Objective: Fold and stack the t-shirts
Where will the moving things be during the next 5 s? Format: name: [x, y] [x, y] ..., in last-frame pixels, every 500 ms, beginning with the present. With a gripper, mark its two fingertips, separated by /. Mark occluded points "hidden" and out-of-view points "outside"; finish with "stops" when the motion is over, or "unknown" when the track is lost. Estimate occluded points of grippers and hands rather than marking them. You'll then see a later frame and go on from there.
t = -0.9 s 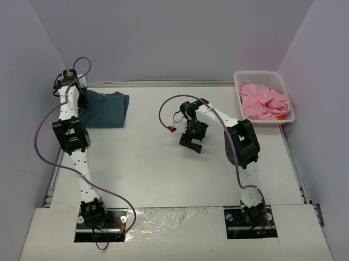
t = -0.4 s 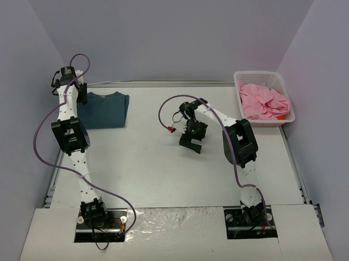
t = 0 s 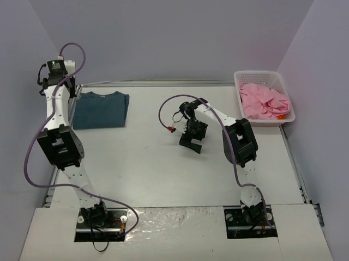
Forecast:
robot's left gripper: [68, 98]/[69, 98] [94, 131]/[94, 131] [96, 124]/[96, 124] [98, 124]/[98, 124] [98, 117]/[98, 117] [101, 120]/[101, 120] [102, 117]/[102, 117] [102, 113]/[102, 113] [102, 112]/[102, 112] stops

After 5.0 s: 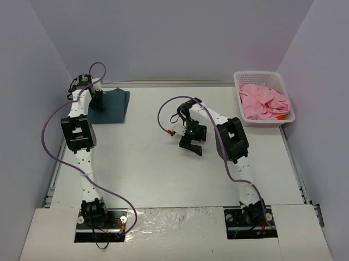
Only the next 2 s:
robot's left gripper: [102, 110]/[103, 109] [79, 87]/[90, 87] [85, 113]/[105, 120] [94, 128]/[114, 137] [93, 136]/[112, 143]
robot's right gripper: [200, 156]/[204, 143] [199, 156]/[203, 143] [200, 120]/[212, 104] [219, 116]/[237, 109] [228, 109]/[247, 104]

